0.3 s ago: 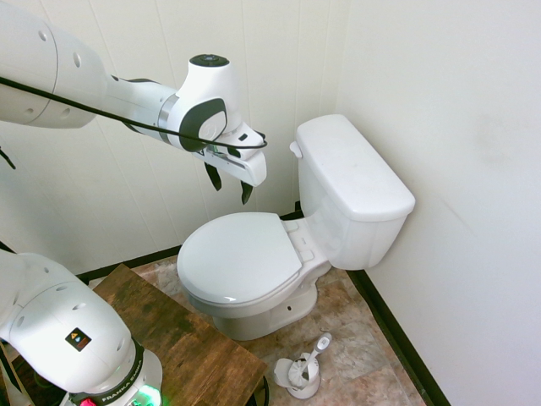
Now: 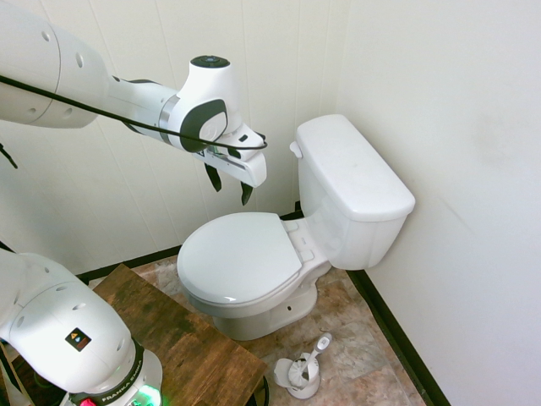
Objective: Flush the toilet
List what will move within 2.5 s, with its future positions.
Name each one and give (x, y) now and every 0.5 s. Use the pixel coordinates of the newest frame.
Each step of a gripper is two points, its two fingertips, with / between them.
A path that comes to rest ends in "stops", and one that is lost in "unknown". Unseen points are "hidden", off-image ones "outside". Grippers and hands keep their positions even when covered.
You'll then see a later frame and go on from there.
robot gripper: (218, 191)/(243, 205) (243, 165)/(264, 178) (269, 147)/(284, 159) (285, 143)/(295, 152) (292, 145)/(296, 150) (293, 148)/(295, 150)

